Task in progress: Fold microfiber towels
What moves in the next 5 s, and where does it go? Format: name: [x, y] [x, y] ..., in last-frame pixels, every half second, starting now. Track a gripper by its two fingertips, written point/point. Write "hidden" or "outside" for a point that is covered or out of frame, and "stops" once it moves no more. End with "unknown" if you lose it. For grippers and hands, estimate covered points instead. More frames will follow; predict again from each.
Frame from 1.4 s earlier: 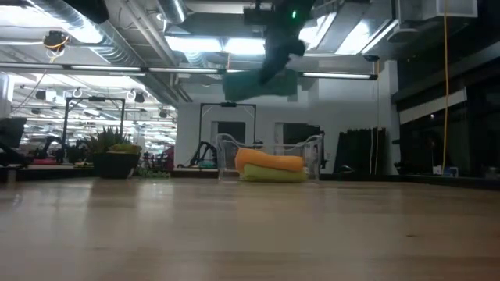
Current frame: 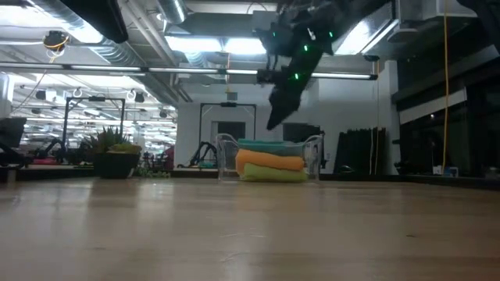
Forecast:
robot's left gripper: [123, 42]/[117, 39] [123, 41]/[117, 38] [125, 41]/[119, 38] [125, 41]/[119, 38] [125, 40]/[119, 37] [130, 43]/[125, 40] [132, 41]/[127, 37] [132, 41]/[126, 37] [132, 40]/[127, 37] [132, 40]/[127, 36] [145, 37]/[137, 37]
robot's right gripper: [267, 130]/[270, 125] [264, 117]/[272, 116] [262, 152]/[271, 150] [259, 133]/[268, 134] [311, 81]/[319, 85] [392, 52]/[395, 61] [471, 62]/[461, 77] outside outside [329, 207]/[336, 199] [291, 196]/[301, 192]

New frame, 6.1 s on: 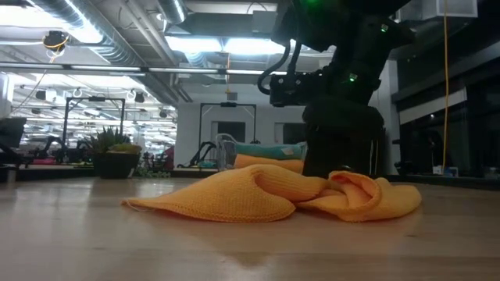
orange towel with white tag: [281, 195] [270, 196] [267, 196] stops
robot's left gripper: outside [232, 41]/[237, 37] [235, 32]/[239, 24] [239, 39]/[245, 33] [172, 84]/[182, 80] [163, 96]/[175, 91] [151, 98]/[160, 92] [92, 96]/[86, 102] [117, 145]/[119, 132] [144, 159]/[144, 147] [133, 190]/[131, 180]
robot's right gripper: [301, 201]/[302, 193] [287, 195]/[294, 191] [279, 191]/[289, 189] [277, 168]/[285, 167] [395, 145]/[380, 138] [437, 124]/[420, 115] [410, 150]/[403, 148] [388, 157]/[388, 156] [370, 155]/[372, 154] [355, 150]/[358, 150] [348, 161]/[347, 160]

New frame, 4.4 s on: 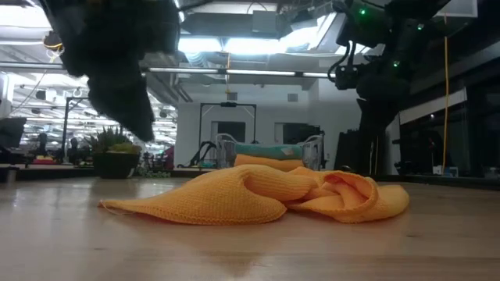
orange towel with white tag: [265, 196] [265, 196] [265, 196] [265, 196] [264, 196] [262, 194] [262, 184] [265, 137] [268, 89] [284, 44] [239, 139]
robot's left gripper: [151, 140]/[149, 125] [133, 190]/[131, 180] [136, 209]/[136, 207] [125, 217]/[123, 220] [130, 217]/[119, 226] [134, 223]/[132, 224] [144, 206]/[144, 206] [147, 88]/[147, 88] outside outside [123, 79]/[123, 79]
robot's right gripper: [357, 150]/[359, 150] [348, 152]/[347, 152] [341, 177]/[340, 177] [345, 201]/[341, 198] [338, 197]/[335, 193] [335, 196]/[334, 192] [334, 190]/[334, 190] [325, 102]/[325, 102] outside outside [342, 96]/[342, 96]

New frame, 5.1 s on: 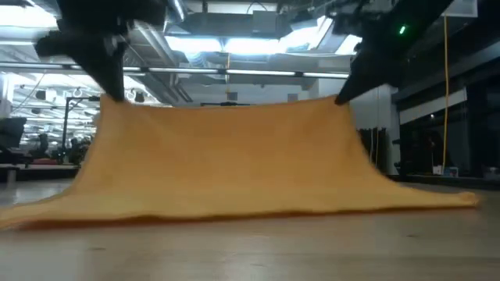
orange towel with white tag: [227, 165] [232, 169] [230, 180] [223, 190] [232, 195] [232, 195] [232, 195] [226, 196] [195, 200] [160, 213] [152, 215]
robot's left gripper: [119, 99]/[119, 99] [128, 112]/[128, 112] [113, 129]/[113, 129] [87, 165]/[84, 167] [65, 155]/[44, 157] [100, 128]/[83, 125] [129, 114]/[122, 115] [132, 68]/[128, 65] [137, 64]/[133, 62] stops
robot's right gripper: [337, 105]/[337, 105] [346, 127]/[346, 127] [397, 161]/[397, 161] [450, 171]/[436, 171] [465, 172]/[429, 171] [443, 155]/[417, 163] [289, 142]/[297, 155] [243, 178]/[270, 181] [232, 215]/[255, 206] [212, 217]/[206, 209] [191, 127]/[201, 135]

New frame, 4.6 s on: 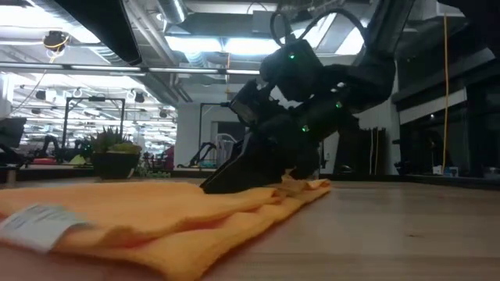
orange towel with white tag: [152, 215] [152, 215] [152, 214] [152, 214] [162, 213] [173, 211] [177, 211] stops
robot's left gripper: [137, 64]/[133, 61] [135, 65]/[131, 62] [138, 63]/[135, 58] [142, 61]/[139, 55] [145, 59]/[143, 54] [147, 58]/[146, 51] [138, 55]/[136, 39] [125, 36]/[110, 8] [126, 73]/[96, 29] [132, 149]/[66, 143] [130, 237]/outside
robot's right gripper: [207, 204]/[203, 199] [190, 127]/[204, 134] [217, 125]/[244, 134] [217, 174]/[245, 178] [188, 212]/[213, 203] [172, 202]/[181, 198] [201, 107]/[197, 117] [325, 83]/[261, 106] [346, 112]/[281, 131] [360, 207]/[292, 197] [319, 275]/[282, 243]

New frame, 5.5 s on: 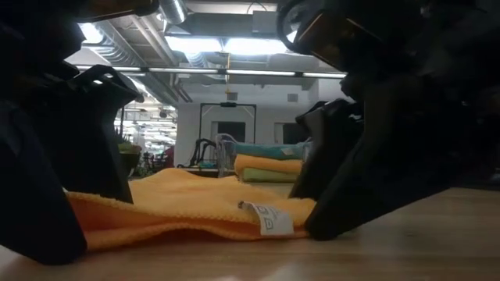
orange towel with white tag: [181, 208] [197, 198] [227, 154] [230, 129] [211, 169] [217, 189] [215, 195] [213, 201] stops
robot's left gripper: [126, 239]/[81, 278] [128, 243]/[115, 255] [168, 79]/[168, 79] outside [150, 84]/[150, 84] [149, 147]/[149, 147] [153, 157]/[150, 164] [143, 118]/[139, 127] [190, 86]/[185, 68] [185, 98]/[157, 88] [183, 165]/[156, 166]
robot's right gripper: outside/[306, 264] [320, 270]/[319, 269] [357, 155]/[357, 155] outside [251, 75]/[251, 75] [230, 131]/[230, 130] [234, 141]/[236, 139] [247, 147]/[251, 140] [340, 171]/[306, 163] [366, 171]/[312, 165] [357, 199]/[309, 188]

